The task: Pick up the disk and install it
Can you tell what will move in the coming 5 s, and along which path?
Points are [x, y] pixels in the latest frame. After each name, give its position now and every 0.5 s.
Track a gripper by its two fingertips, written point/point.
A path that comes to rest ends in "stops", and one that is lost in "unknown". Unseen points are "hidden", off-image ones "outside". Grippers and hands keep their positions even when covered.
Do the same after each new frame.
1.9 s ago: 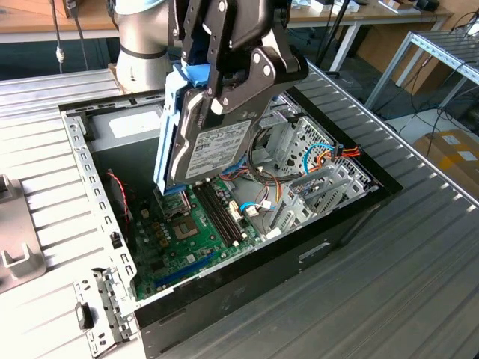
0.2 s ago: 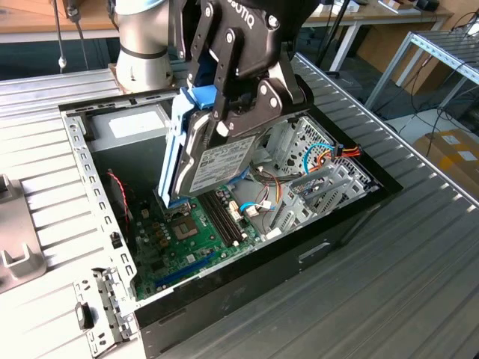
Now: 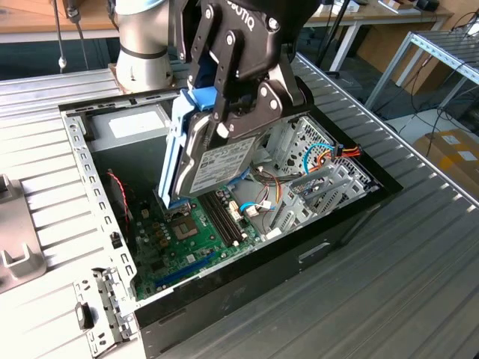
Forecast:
hard disk in blue caddy: [214, 148] [215, 150] [215, 153] [216, 156] [217, 158] [218, 159] [220, 161] [223, 161] [226, 161] stops
gripper: [205, 122]/[220, 144] [206, 125]/[221, 147] [206, 128]/[221, 150] [207, 131]/[222, 154] [207, 135]/[222, 157] [210, 136]/[224, 158] [211, 136]/[226, 158] [213, 136]/[228, 158] [217, 136]/[232, 158] stops

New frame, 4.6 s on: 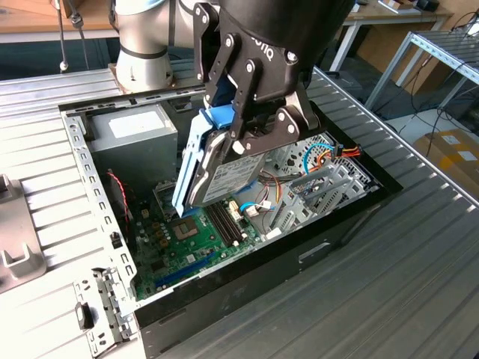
hard disk in blue caddy: [228, 162] [229, 162] [230, 162] [231, 162] [233, 163] [234, 163] [235, 164] stops
gripper: [219, 136]/[234, 158] [221, 137]/[235, 158] [222, 137]/[237, 158] [224, 137]/[238, 159] [225, 138]/[239, 159] [226, 138]/[241, 159] [227, 138]/[242, 160] stops

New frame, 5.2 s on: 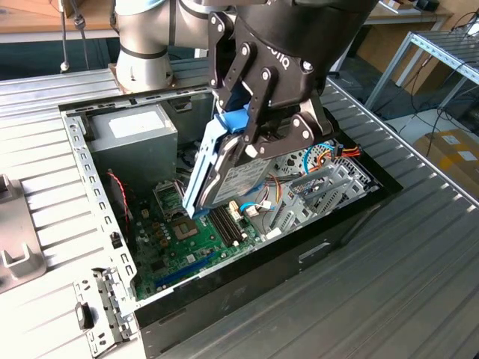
hard disk in blue caddy: [239, 165] [240, 166] [243, 168] [251, 171] [254, 170] [256, 169] [257, 169] [259, 168] [261, 168] stops
gripper: [231, 139]/[246, 160] [231, 140]/[246, 161] [235, 146]/[250, 167] [241, 148]/[257, 168] [246, 146]/[262, 166] [247, 146]/[263, 166] [250, 145]/[265, 165] [250, 145]/[266, 165] [252, 145]/[268, 164] [253, 145]/[269, 164] [256, 144]/[271, 163]

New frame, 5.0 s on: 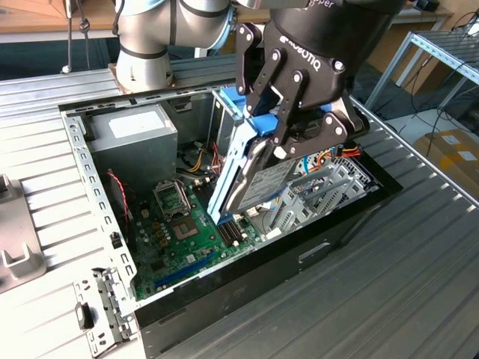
hard disk in blue caddy: [264, 167] [268, 167] [271, 166] [274, 166] [277, 166] [280, 165] [284, 163] [288, 162] [292, 161] [295, 160] [296, 159]
gripper: [256, 144]/[271, 163] [259, 143]/[274, 162] [262, 145]/[278, 164] [266, 144]/[281, 163] [270, 143]/[286, 162] [273, 142]/[289, 160] [279, 140]/[294, 159] [283, 139]/[299, 157] [287, 137]/[303, 156] [290, 137]/[305, 155] [291, 136]/[307, 154]

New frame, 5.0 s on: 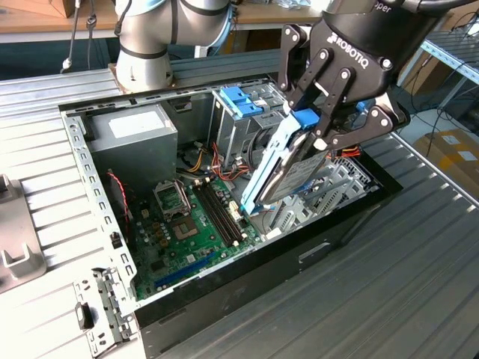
hard disk in blue caddy: [296, 159] [299, 158] [301, 158] [303, 157] [306, 156] [308, 155] [311, 154] [313, 154] [315, 153] stops
gripper: [291, 136]/[307, 154] [294, 136]/[309, 153] [296, 135]/[312, 153] [299, 134]/[314, 152] [302, 133]/[318, 151] [305, 132]/[321, 150] [308, 132]/[324, 149] [312, 131]/[327, 148] [314, 131]/[329, 147] stops

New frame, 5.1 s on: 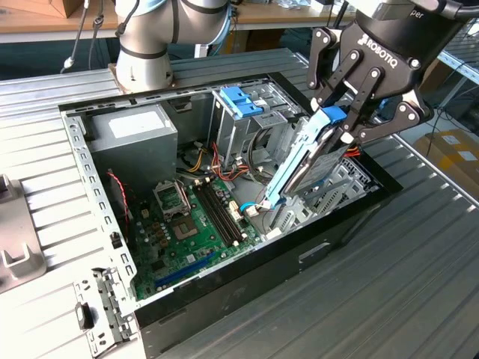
hard disk in blue caddy: [318, 153] [319, 153] [320, 152] [321, 152] [323, 151] [325, 151] [329, 150] [331, 149] [333, 148] [335, 147] [338, 146]
gripper: [316, 131]/[332, 147] [318, 130]/[333, 147] [319, 130]/[334, 147] [319, 130]/[334, 146] [321, 130]/[337, 146] [324, 129]/[340, 145] [327, 128]/[343, 144] [331, 127]/[347, 143] [334, 126]/[349, 142] [337, 125]/[352, 141] [339, 125]/[355, 140]

